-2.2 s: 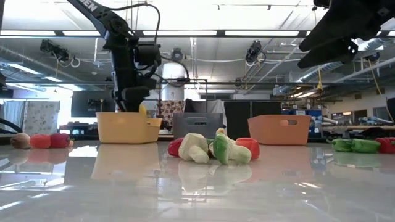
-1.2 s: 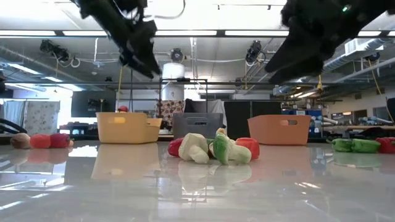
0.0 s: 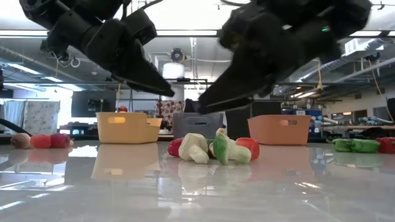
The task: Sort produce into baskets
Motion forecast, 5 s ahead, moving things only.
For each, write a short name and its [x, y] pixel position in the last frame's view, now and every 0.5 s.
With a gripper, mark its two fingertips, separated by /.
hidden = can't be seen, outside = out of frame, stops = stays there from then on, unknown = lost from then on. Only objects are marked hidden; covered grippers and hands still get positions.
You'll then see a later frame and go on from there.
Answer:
red toy radish with green leaves: [189, 148] [189, 148] [188, 146] [188, 124] [191, 93] [201, 120] [210, 146] [210, 146] [192, 118] [178, 89] [177, 84]
green toy vegetable with pale stem: [230, 150] [230, 150] [228, 153] [225, 158] stops
white toy mushroom: [194, 148] [195, 148] [203, 149] [213, 148] hidden hidden hidden hidden hidden hidden hidden
robot's left gripper: [173, 95]/[169, 88] [171, 99]/[163, 89] [168, 113]/[157, 103] [172, 110]/[158, 99] [177, 95]/[164, 97] [179, 92]/[167, 94] [178, 93]/[166, 95] [178, 92]/[167, 93] [177, 89]/[162, 94] [180, 81]/[168, 86] [179, 82]/[177, 84]
robot's right gripper: [198, 105]/[197, 114] [187, 126]/[188, 132] [180, 149]/[181, 152] [174, 122]/[176, 125] [184, 107]/[186, 115] [206, 146]/[209, 151] [212, 141]/[214, 146] [211, 142]/[212, 144] [194, 115]/[194, 117] [178, 81]/[178, 85] [178, 83]/[180, 94]

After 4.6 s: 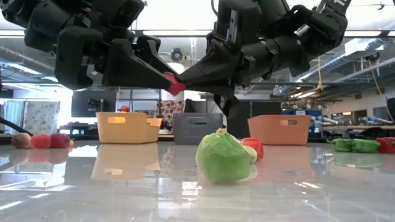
red toy radish with green leaves: [175, 83] [177, 84] [189, 88] [190, 99] [191, 109] hidden hidden hidden hidden hidden hidden
robot's left gripper: [180, 80]/[171, 84] [182, 79]/[181, 81] [192, 85]/[193, 86] [190, 100]/[192, 99] [193, 110]/[194, 109] [192, 109]/[197, 108] [179, 84]/[182, 82] [125, 93]/[124, 88] [105, 74]/[102, 68] [95, 71]/[93, 65] [98, 71]/[96, 65]
robot's right gripper: [178, 82]/[178, 85] [188, 107]/[191, 117] [208, 140]/[213, 144] [203, 132]/[208, 138] [204, 128]/[207, 137] [197, 127]/[201, 132] [190, 121]/[193, 122] [163, 87]/[168, 91] [101, 104]/[112, 106] [65, 134]/[79, 135] [69, 142]/[79, 143]

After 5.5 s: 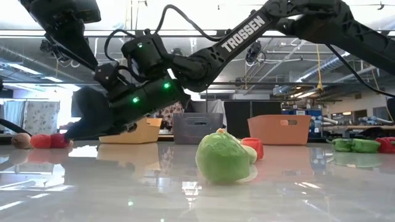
dark red toy onion: [60, 141] [60, 141] [70, 139] [98, 139] [121, 140] [123, 141] [125, 141] [135, 133] [156, 112] [178, 91] hidden
red-capped toy mushroom: [40, 141] [40, 141] [32, 142] [27, 142] stops
robot's left gripper: [98, 71]/[96, 65] [98, 71]/[96, 65] [98, 71]/[96, 65] [98, 82]/[96, 75] [110, 118]/[104, 112] [122, 134]/[116, 135] [124, 145]/[118, 146] [131, 144]/[131, 144] [156, 120]/[156, 119] [180, 84]/[181, 83] [185, 112]/[187, 112]
robot's right gripper: [66, 133]/[74, 134] [70, 134]/[74, 135] [81, 141]/[82, 141] [115, 131]/[115, 131] [137, 130]/[137, 130] [138, 137]/[142, 136] [144, 125]/[150, 126] [165, 114]/[172, 117] [198, 132]/[205, 134] stops

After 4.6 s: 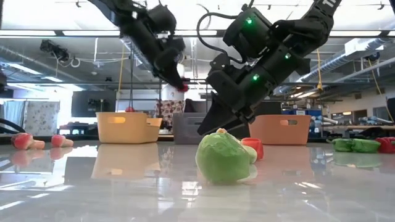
robot's left gripper: [182, 91]/[184, 90] [183, 107]/[185, 107] [139, 83]/[140, 80] [77, 100]/[75, 95] [59, 119]/[56, 117] [70, 116]/[66, 114] [79, 92]/[69, 86] outside outside outside outside
robot's right gripper: [199, 133]/[206, 136] [199, 133]/[206, 136] [196, 131]/[204, 133] [187, 118]/[195, 122] [187, 117]/[194, 120] [187, 117]/[194, 120] [187, 117]/[194, 121] [185, 117]/[191, 122] [178, 105]/[183, 111] [175, 98]/[179, 104] [175, 99]/[180, 105]

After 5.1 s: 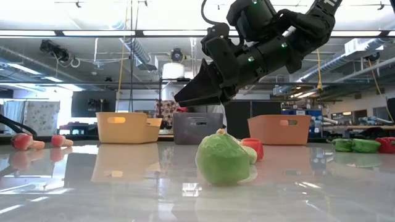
round red toy vegetable: hidden hidden hidden [158, 83] [184, 82] [192, 102] hidden hidden hidden hidden hidden
red toy pepper: [387, 145] [387, 145] [387, 145] [387, 145] [387, 145] [387, 145] [387, 145] [387, 145] hidden [296, 101] [283, 88]
robot's left gripper: outside outside [117, 99]/[116, 99] [170, 79]/[171, 78] [193, 81]/[194, 80] [201, 102]/[204, 101] [204, 98]/[208, 96] [200, 105]/[204, 103] [201, 105]/[205, 104] [223, 88]/[220, 87] [247, 58]/[242, 61]
robot's right gripper: [175, 99]/[180, 105] [175, 99]/[179, 105] [192, 108]/[196, 113] [242, 107]/[245, 110] [290, 99]/[294, 101] [347, 109]/[351, 109] [387, 122]/[393, 119] [388, 146]/outside [363, 140]/[366, 140] [285, 101]/[286, 102] [266, 80]/[266, 83]

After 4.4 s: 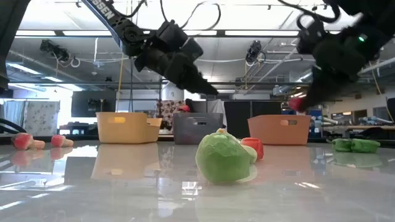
red toy pepper: [298, 104] [285, 91] [272, 77] [259, 64] [253, 71] [247, 78] [239, 87] [220, 104] [201, 121] hidden hidden
robot's left gripper: [218, 93]/[217, 91] [244, 60]/[238, 62] [251, 54]/[247, 58] [260, 53]/[254, 64] [259, 54]/[256, 59] [257, 60]/[255, 63] [234, 84]/[236, 87] [203, 112]/[204, 113] [202, 107]/[205, 108] [205, 105]/[209, 106] [220, 96]/[224, 98]
robot's right gripper: [298, 110]/[299, 111] [266, 79]/[266, 83] [256, 68]/[256, 73] [256, 66]/[255, 71] [256, 61]/[255, 67] [255, 60]/[253, 73] [298, 85]/[300, 100] [336, 99]/[336, 112] [338, 111]/[329, 118] [367, 114]/[355, 117] outside

